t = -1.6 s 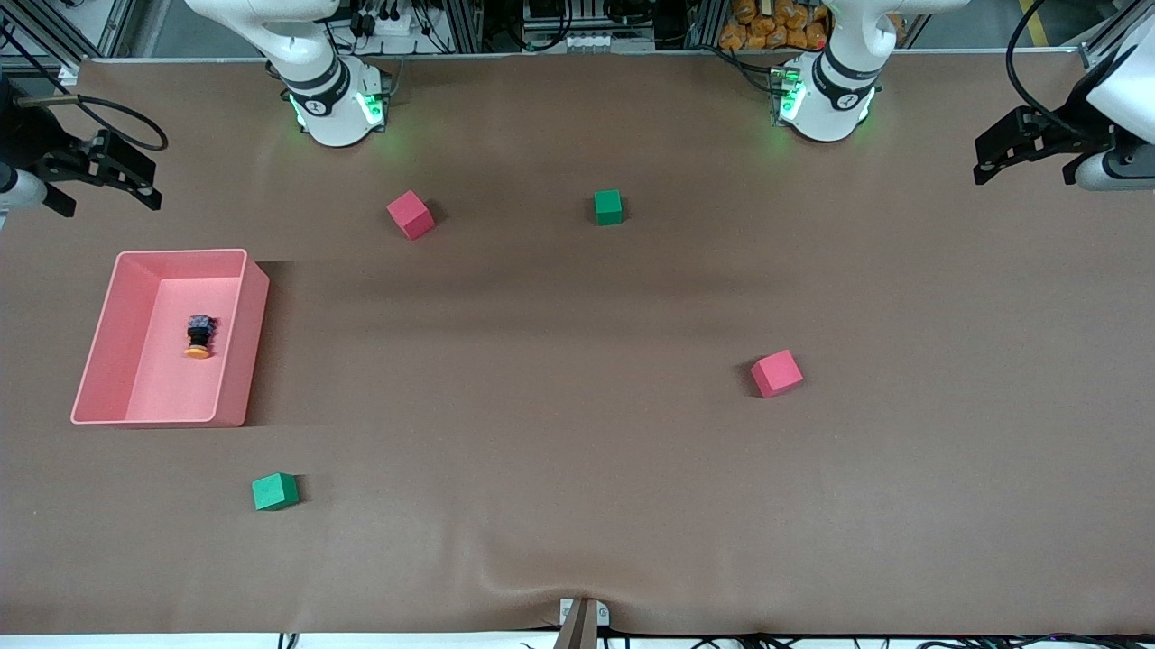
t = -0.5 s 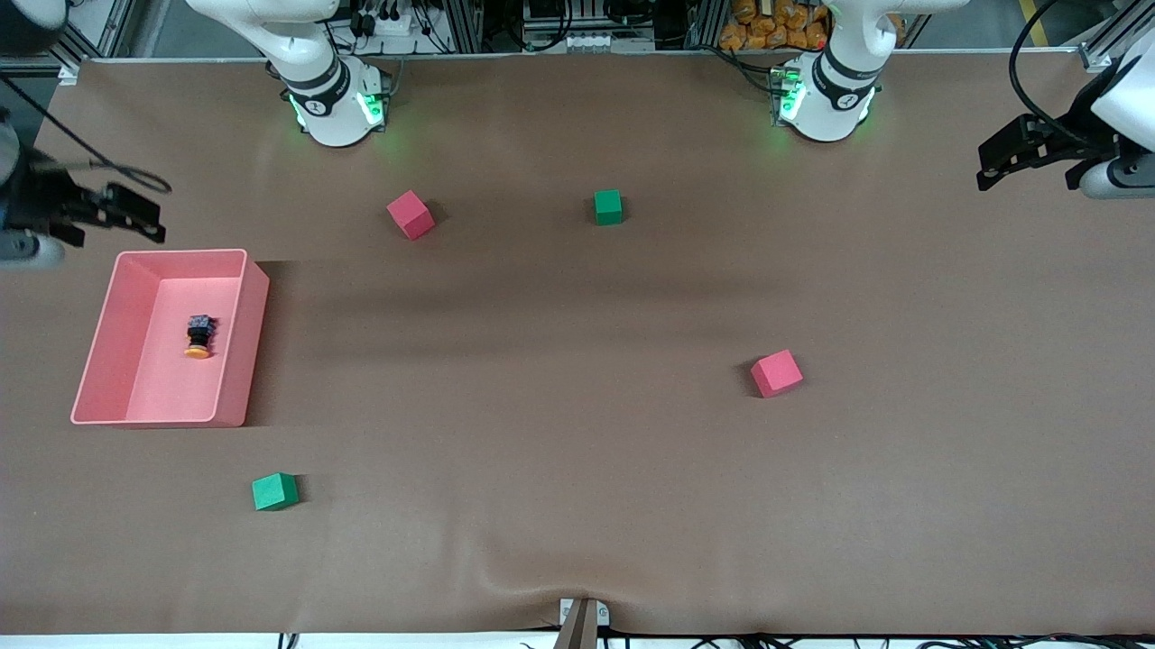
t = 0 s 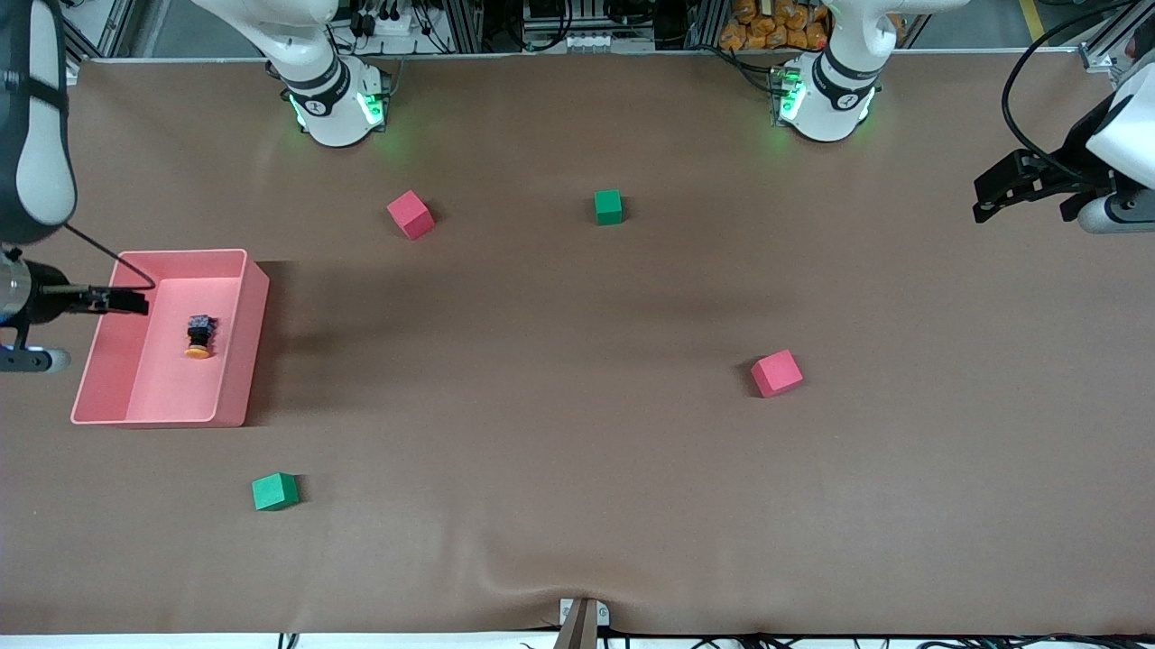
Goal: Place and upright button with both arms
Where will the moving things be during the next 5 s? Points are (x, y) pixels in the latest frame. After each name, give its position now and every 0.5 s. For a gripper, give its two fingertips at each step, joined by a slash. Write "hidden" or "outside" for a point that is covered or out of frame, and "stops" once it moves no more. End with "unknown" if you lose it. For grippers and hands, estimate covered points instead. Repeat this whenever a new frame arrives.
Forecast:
black push button with orange cap: (199, 335) (199, 335) (199, 335) (195, 337) (191, 339) (186, 342) (165, 341) (225, 344) (395, 355) (548, 357) (600, 347)
robot's left gripper: (980, 217)/(1061, 214) (982, 224)/(1064, 221) (964, 227)/(1047, 227) (943, 222)/(1026, 225) (938, 212)/(1021, 216) (935, 212)/(1018, 216) (931, 213)/(1014, 218) (916, 219)/(997, 225) (885, 232)/(962, 240) (842, 242)/(910, 252) (805, 249)/(865, 260)
robot's right gripper: (77, 305)/(142, 307) (97, 332)/(151, 331) (135, 343)/(184, 338) (161, 343)/(206, 338) (173, 343)/(214, 338) (185, 345)/(200, 343) (154, 348)/(170, 346) (175, 353)/(193, 352) (383, 364)/(402, 364) (541, 369)/(559, 368) (598, 350)/(614, 348)

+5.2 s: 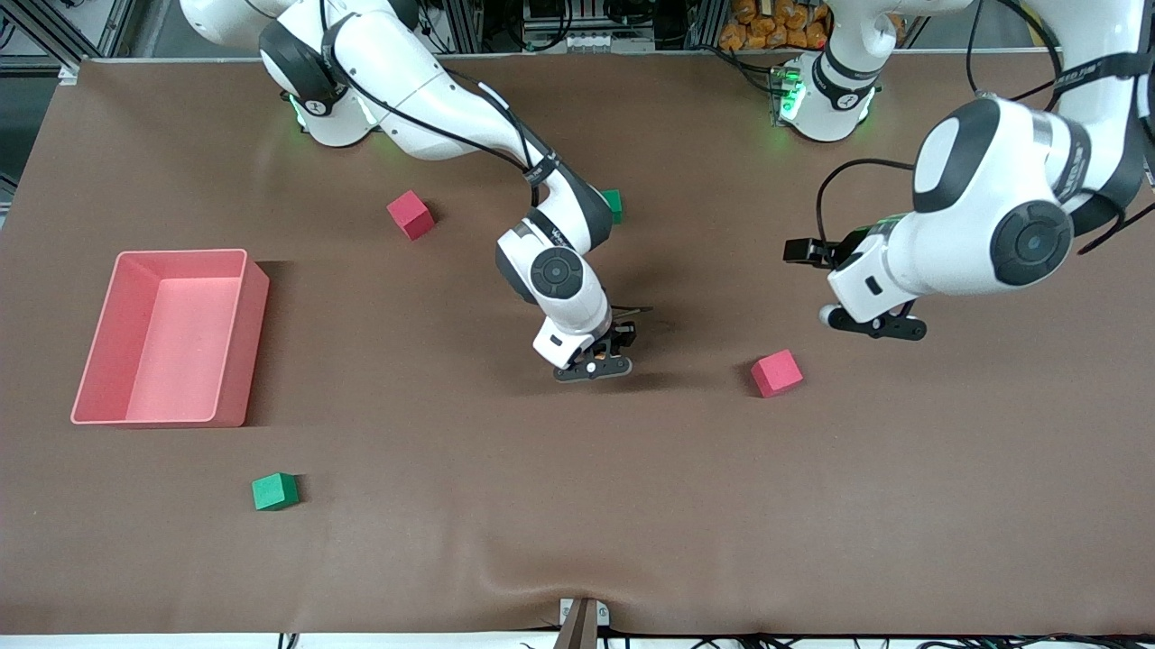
black push button with orange cap: (606, 343) (606, 343) (606, 343) (606, 343) hidden hidden hidden hidden hidden hidden (529, 335)
robot's left gripper: (790, 258)/(846, 266) (752, 281)/(806, 287) (680, 304)/(732, 307) (616, 321)/(666, 325) (583, 329)/(622, 334) (582, 333)/(619, 337) (589, 333)/(622, 338) (592, 333)/(618, 336) (593, 334)/(613, 336) (547, 331)/(568, 328) (516, 328)/(537, 323)
robot's right gripper: (594, 353)/(616, 349) (573, 364)/(621, 357) (466, 406)/(520, 411) (269, 397)/(326, 413) (133, 329)/(196, 339) (95, 247)/(161, 257) (66, 228)/(140, 239) (63, 233)/(137, 244) (71, 233)/(144, 243) (72, 233)/(147, 242) (77, 225)/(152, 232)

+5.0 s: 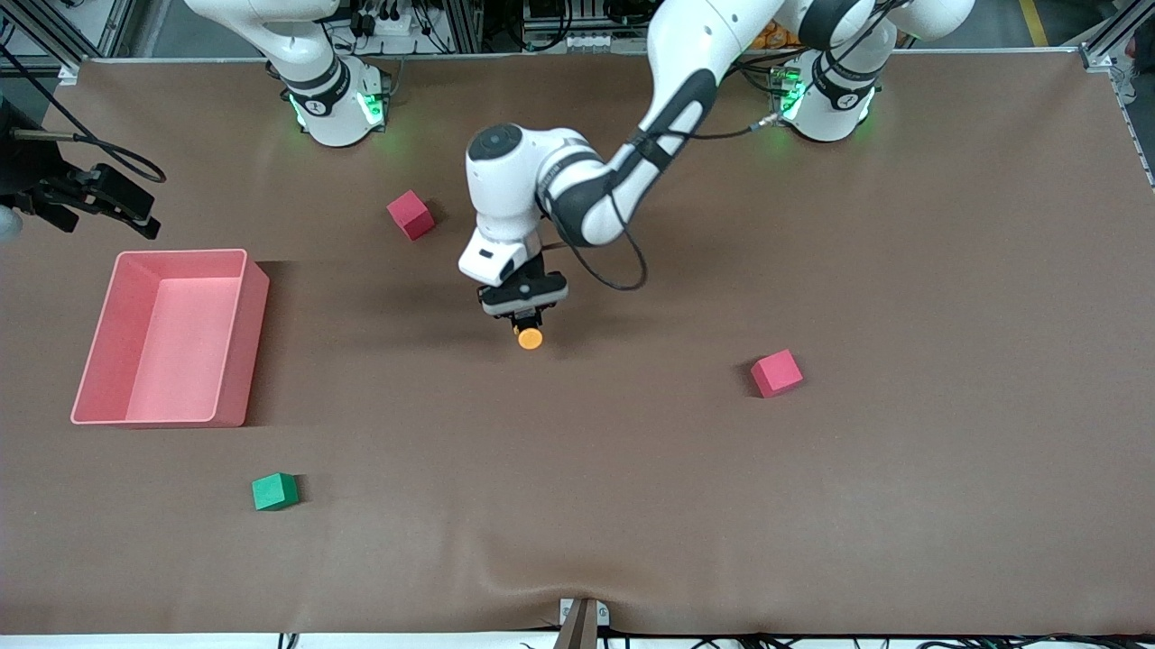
black push button with orange cap: (529, 335) (536, 349) (536, 354) stops
robot's left gripper: (515, 327)/(536, 323) (524, 347)/(545, 341) (522, 361)/(543, 358) (529, 365)/(550, 363) (535, 367)/(555, 365) (535, 366)/(555, 364) (523, 362)/(563, 358) (498, 326)/(542, 317) (480, 281)/(525, 268) (498, 250)/(551, 233) (609, 277)/(672, 259)

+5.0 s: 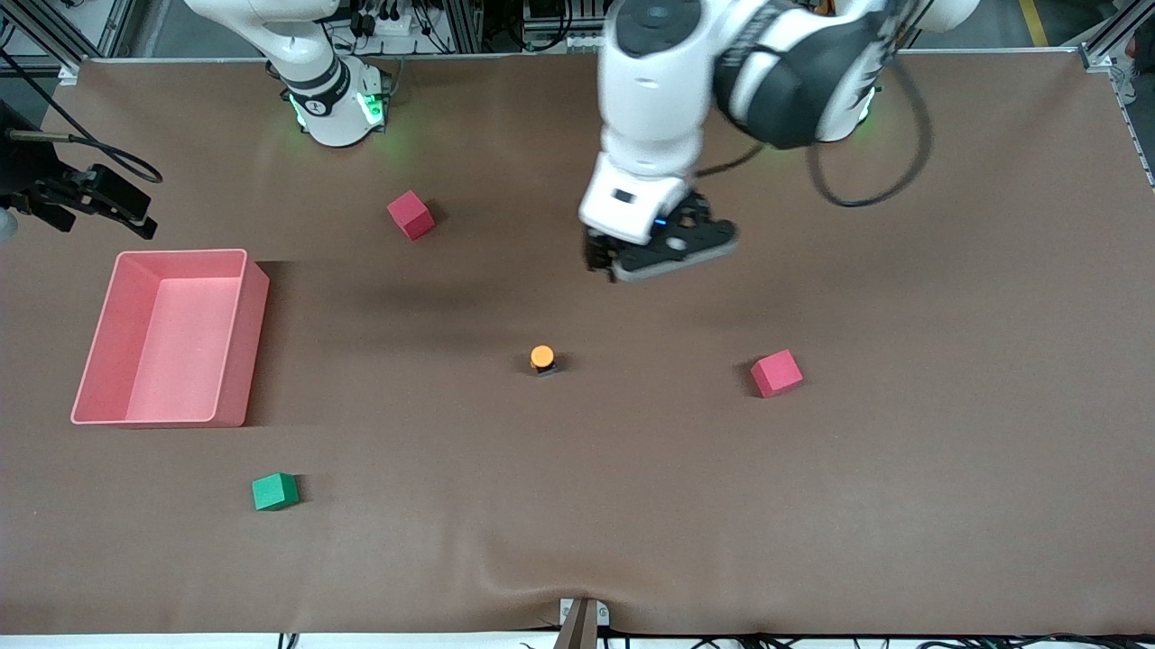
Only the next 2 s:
robot's left gripper: (615, 279)/(679, 260) (768, 297)/(840, 285) (881, 262)/(955, 256) (929, 245)/(1004, 245) (956, 230)/(1032, 227)

